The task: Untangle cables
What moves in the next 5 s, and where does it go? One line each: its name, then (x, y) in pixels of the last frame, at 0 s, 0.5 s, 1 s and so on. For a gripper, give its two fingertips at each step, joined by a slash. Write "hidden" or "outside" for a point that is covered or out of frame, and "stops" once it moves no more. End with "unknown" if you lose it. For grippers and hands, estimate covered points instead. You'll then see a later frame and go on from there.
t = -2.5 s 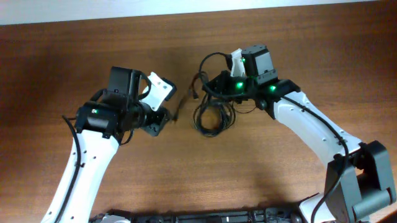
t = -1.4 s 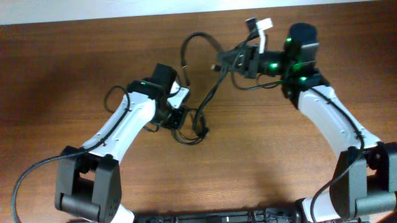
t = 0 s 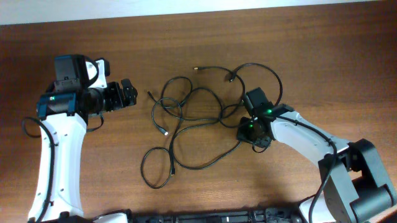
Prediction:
short black cable: (234, 111) (228, 99) (229, 96) (241, 107) (253, 117) (257, 121) (257, 120) (264, 113) (261, 107) (262, 111) (256, 114)
long black cable: (196, 102) (196, 101) (197, 98) (199, 92) (201, 86) (202, 84) (202, 84) (200, 72) (208, 75) (225, 84) (226, 82)
black cable with looped end: (175, 136) (175, 135) (176, 133) (177, 131) (178, 130) (179, 129) (179, 129) (176, 118) (180, 120) (191, 123) (192, 123)
robot's left gripper: (108, 102)/(136, 92) (108, 102)/(136, 93) (150, 102)/(175, 101) (175, 114)/(175, 115) (138, 113)/(164, 110) (160, 114)/(187, 118) (166, 119)/(186, 124) (173, 109)/(173, 109) (163, 113)/(183, 115) (210, 68)/(236, 77) (239, 103)/(241, 104)
robot's right gripper: (238, 136)/(250, 140) (231, 107)/(231, 107) (263, 58)/(263, 58) (319, 50)/(319, 50) (315, 94)/(315, 94) (304, 98)/(304, 98) (303, 95)/(303, 95) (232, 118)/(252, 126) (284, 81)/(284, 81) (264, 86)/(265, 86) (262, 89)/(262, 89)

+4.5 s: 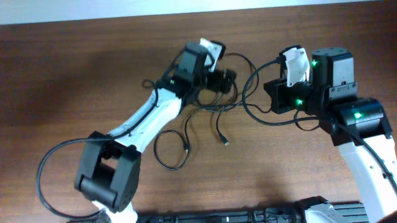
short black cable: (262, 111) (256, 114) (323, 92) (370, 98) stops
long black cable: (225, 84) (226, 82) (127, 98) (133, 94) (155, 87) (174, 81) (192, 75) (235, 63) (273, 54) (310, 46) (333, 40)
black cable with looped end: (191, 123) (192, 123) (159, 111) (159, 111) (160, 113) (164, 117) (171, 114) (192, 107) (181, 102) (169, 97) (170, 94)
robot's left gripper: (210, 68)/(236, 77) (239, 103)/(241, 104) (128, 60)/(128, 60) (149, 63)/(150, 63) (136, 64)/(162, 63) (109, 73)/(137, 68) (109, 73)/(137, 68) (171, 85)/(197, 92) (146, 107)/(146, 107) (147, 103)/(149, 103) (147, 102)/(153, 102)
robot's right gripper: (264, 86)/(265, 86) (262, 89)/(262, 89) (354, 72)/(355, 72) outside (382, 97)/outside (196, 90)/(214, 85) (222, 57)/(222, 57) (284, 0)/(285, 0) outside outside (305, 26)/(322, 26)

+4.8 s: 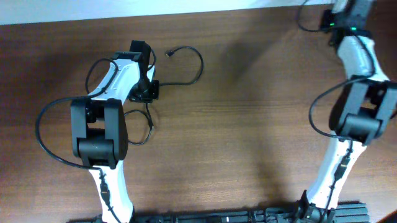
black cable with looped end: (163, 94) (181, 93) (203, 95) (213, 84) (262, 51) (272, 42) (269, 40) stops
robot's left gripper: (148, 102)/(151, 102) (168, 99)/(168, 99) (138, 75)/(165, 70) (95, 81)/(123, 67) (95, 81)/(123, 67) (95, 81)/(123, 67) (95, 81)/(123, 67) (95, 81)/(123, 67) (91, 55)/(127, 58) (111, 187)/(149, 195) (114, 218)/outside
robot's right gripper: (331, 11)/(331, 11) (290, 25)/(324, 20) (193, 107)/(215, 96) (208, 113)/(208, 113) (286, 32)/(286, 32) (264, 32)/(265, 32) (258, 36)/(284, 32) (297, 33)/(338, 28) (336, 77)/(386, 82) (337, 2)/(378, 18) (348, 4)/(391, 21)

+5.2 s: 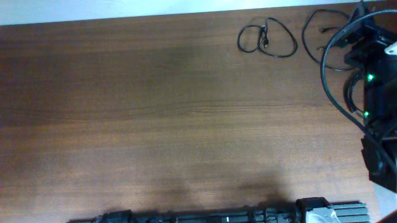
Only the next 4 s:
robot's left gripper: (114, 219)/outside (106, 132)/(145, 143) (104, 131)/(138, 131) stops
robot's right gripper: (360, 8)/outside (395, 28)/outside outside (387, 43)/outside outside outside (296, 113)/(327, 116) (284, 121)/(313, 122) (282, 121)/(316, 118)

